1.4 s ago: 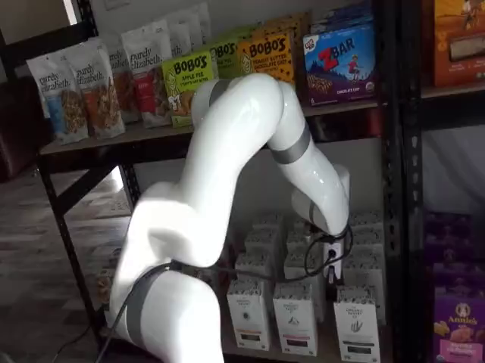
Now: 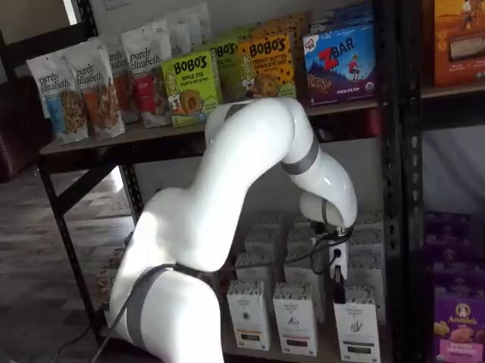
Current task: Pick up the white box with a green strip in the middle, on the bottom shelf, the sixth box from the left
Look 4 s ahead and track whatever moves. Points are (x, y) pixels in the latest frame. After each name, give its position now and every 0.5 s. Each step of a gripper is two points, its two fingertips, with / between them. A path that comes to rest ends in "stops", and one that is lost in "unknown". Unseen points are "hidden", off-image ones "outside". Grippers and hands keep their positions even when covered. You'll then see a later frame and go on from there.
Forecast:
white box with green strip: (357, 324) (357, 324) (357, 324) (357, 324) (357, 324) (357, 326) (354, 329) (345, 329) (330, 328)
gripper: (340, 300)/(341, 277) (342, 307)/(343, 284) (345, 312)/(345, 289) (345, 315)/(346, 291) (344, 313)/(345, 295) (344, 312)/(345, 299) (341, 316)/(342, 301) (331, 318)/(332, 302) (315, 315)/(317, 299)

